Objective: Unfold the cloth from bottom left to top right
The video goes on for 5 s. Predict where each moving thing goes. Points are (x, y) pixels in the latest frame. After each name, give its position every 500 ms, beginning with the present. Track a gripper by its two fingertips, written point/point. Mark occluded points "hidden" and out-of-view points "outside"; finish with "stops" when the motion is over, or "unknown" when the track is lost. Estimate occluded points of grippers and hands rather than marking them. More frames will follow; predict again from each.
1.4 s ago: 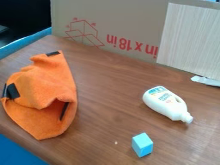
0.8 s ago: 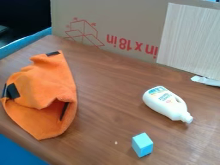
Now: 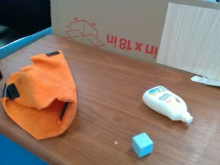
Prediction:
black robot gripper: (1, 79)/(0, 79) (10, 84)/(0, 82) (19, 90)/(2, 87) (19, 96)/(7, 95) (18, 99)/(10, 100) (14, 89)/(7, 90) (12, 84)/(5, 84) (16, 84)/(4, 84) (23, 88)/(7, 88) (33, 96)/(15, 95) (34, 94)/(18, 93)

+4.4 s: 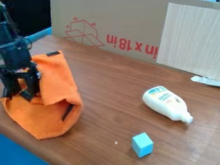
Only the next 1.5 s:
black robot gripper: (32, 96)/(15, 95) (35, 95)/(18, 94) (31, 89)/(20, 89) (28, 82)/(23, 83)

